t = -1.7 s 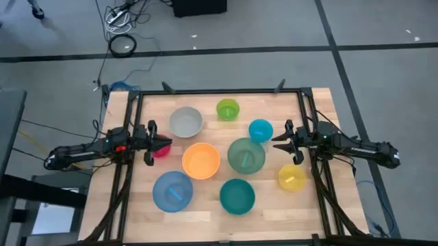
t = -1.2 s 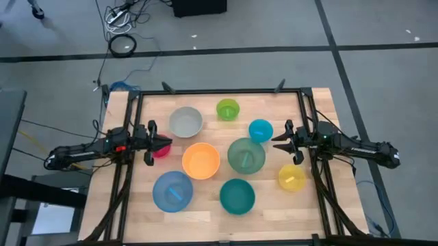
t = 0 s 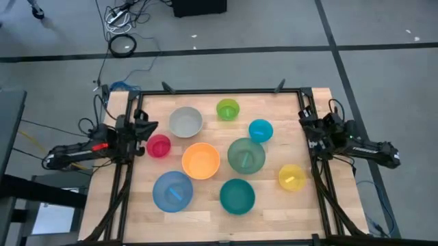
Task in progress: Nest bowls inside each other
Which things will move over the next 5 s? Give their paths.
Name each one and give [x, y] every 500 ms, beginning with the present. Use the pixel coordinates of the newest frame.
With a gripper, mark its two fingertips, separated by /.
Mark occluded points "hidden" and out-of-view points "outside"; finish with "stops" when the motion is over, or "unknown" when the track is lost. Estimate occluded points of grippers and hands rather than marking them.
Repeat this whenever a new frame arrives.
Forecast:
robot's left gripper: [159, 123]/[158, 125] [180, 133]/[180, 135] [183, 147]/[183, 149] [183, 144]/[186, 148] [181, 148]/[184, 152] [183, 150]/[186, 154] [187, 150]/[190, 153] [187, 152]/[190, 156] [190, 153]/[193, 157] [193, 149]/[196, 153] [201, 134]/[204, 139]
robot's right gripper: [300, 126]/[297, 120] [265, 123]/[266, 119] [261, 144]/[263, 140] [264, 148]/[267, 144] [266, 151]/[268, 146] [265, 152]/[269, 145] [265, 152]/[269, 145] [265, 153]/[269, 146] [265, 152]/[269, 145] [267, 153]/[272, 147] [262, 155]/[267, 151]

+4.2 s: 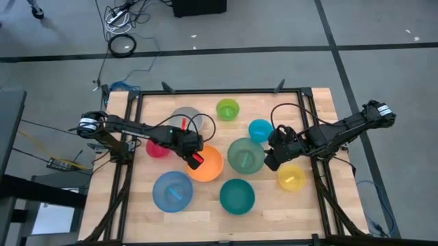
large translucent green bowl: [246, 156] [246, 156] [246, 156] [247, 156] [247, 159] [228, 165] [203, 172] [190, 181] [185, 181] [181, 181] [179, 187]
robot's left gripper: [191, 152]/[194, 156] [198, 147]/[201, 151] [188, 122]/[191, 128] [177, 122]/[179, 127] [169, 125]/[172, 130] [170, 129]/[172, 134] [165, 134]/[168, 140] [165, 134]/[167, 139] [165, 134]/[167, 139] [166, 124]/[168, 129] [169, 120]/[171, 126]
robot's right gripper: [265, 152]/[269, 145] [267, 156]/[272, 150] [263, 152]/[268, 148] [258, 156]/[263, 152] [257, 149]/[257, 149] [231, 138]/[231, 138] [203, 152]/[203, 152] [187, 167]/[187, 167] [186, 161]/[186, 161] [180, 160]/[180, 160] [177, 170]/[177, 169]

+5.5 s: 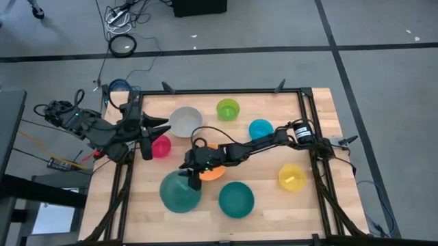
robot's left gripper: [169, 120]/[171, 126] [169, 121]/[171, 127] [168, 121]/[171, 127] [168, 121]/[171, 127] [169, 122]/[171, 128] [165, 130]/[168, 136] [168, 142]/[171, 147] [170, 139]/[173, 145] [170, 139]/[173, 145] [170, 139]/[173, 144] [167, 133]/[171, 138]
robot's right gripper: [179, 174]/[180, 168] [179, 166]/[180, 159] [185, 167]/[186, 161] [184, 171]/[185, 165] [192, 174]/[193, 169] [202, 166]/[203, 161] [219, 181]/[217, 174] [213, 182]/[212, 174] [212, 182]/[212, 174] [211, 174]/[211, 171] [204, 171]/[204, 170]

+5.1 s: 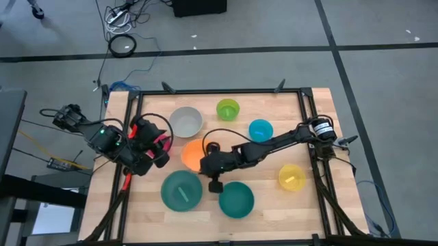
orange bowl: [200, 156] [189, 174] [185, 186] stops
robot's left gripper: [167, 131]/[171, 136] [167, 126]/[171, 132] [167, 125]/[171, 131] [166, 125]/[170, 130] [170, 119]/[172, 124] [176, 129]/[176, 132] [180, 130]/[180, 134] [179, 133]/[178, 138] [182, 132]/[182, 137] [182, 135]/[182, 140] [181, 140]/[180, 144]
robot's right gripper: [199, 174]/[199, 174] [193, 192]/[193, 192] [189, 204]/[188, 201] [196, 198]/[194, 190] [231, 153]/[232, 145] [253, 153]/[256, 145] [251, 156]/[254, 148] stops

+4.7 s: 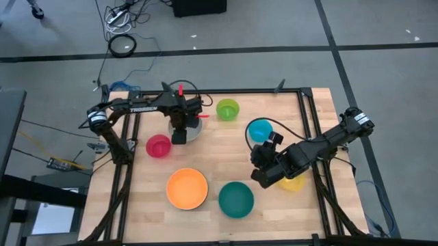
gray bowl: [185, 126] [185, 124] [184, 127] [189, 159] [191, 181] [189, 186] stops
dark teal bowl: [236, 200] [236, 200] [236, 200] [236, 200] [236, 200] [236, 200] [236, 200] [236, 200] [239, 199] [232, 196] [207, 192]
robot's left gripper: [184, 130]/[183, 135] [182, 137]/[181, 142] [185, 133]/[185, 133] [187, 193]/[187, 193] [186, 191]/[187, 197] [177, 194]/[178, 203] [177, 158]/[180, 168] [176, 145]/[179, 154] [176, 145]/[179, 154] [168, 143]/[172, 152] [168, 143]/[172, 152]
robot's right gripper: [253, 156]/[256, 148] [252, 157]/[255, 150] [252, 157]/[255, 150] [253, 157]/[256, 149] [252, 161]/[255, 153] [254, 179]/[256, 171] [246, 181]/[249, 175] [244, 187]/[247, 181] [242, 189]/[244, 184] [234, 177]/[234, 177] [199, 171]/[199, 171]

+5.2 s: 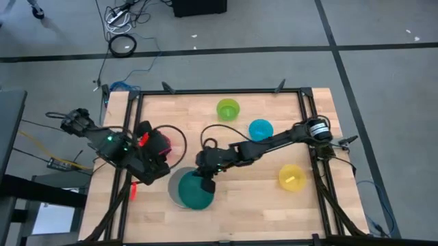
dark teal bowl: [196, 190] [193, 189] [190, 187] stops
small bright blue bowl: [261, 131] [261, 131] [261, 131] [261, 131] [261, 131] [260, 131] [253, 134] [223, 148] [210, 162] [198, 176] [188, 187]
robot's right gripper: [193, 175]/[193, 175] [193, 174]/[194, 166] [231, 141]/[234, 133] [253, 133]/[257, 126] [257, 141]/[261, 135] [252, 141]/[256, 135] [253, 139]/[254, 139] [217, 166]/[217, 166] [203, 187]/[203, 187] [200, 197]/[199, 192] [259, 170]/[261, 163]

